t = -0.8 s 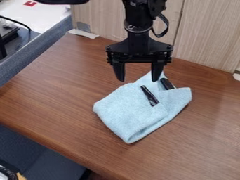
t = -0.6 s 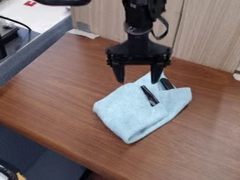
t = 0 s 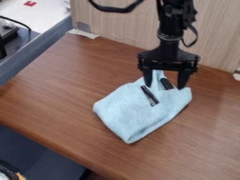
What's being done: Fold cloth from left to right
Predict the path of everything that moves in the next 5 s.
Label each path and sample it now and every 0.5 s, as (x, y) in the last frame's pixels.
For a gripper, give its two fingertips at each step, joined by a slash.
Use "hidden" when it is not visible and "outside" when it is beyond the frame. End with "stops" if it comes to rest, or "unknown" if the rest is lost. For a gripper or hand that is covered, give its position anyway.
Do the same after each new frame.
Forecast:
light blue cloth: (142, 106) (142, 106) (142, 106) (143, 105) (146, 104) (144, 106) (139, 109) (126, 113) (113, 118) (106, 121) (107, 121)
black robot gripper: (149, 87)/(180, 89) (167, 96)/(197, 99) (172, 99)/(196, 103) (177, 101)/(189, 103) (180, 93)/(189, 94) (172, 86)/(180, 87) (156, 82)/(164, 81) (133, 96)/(141, 96) (111, 111)/(119, 111) (101, 124)/(108, 123) (98, 124)/(113, 123)

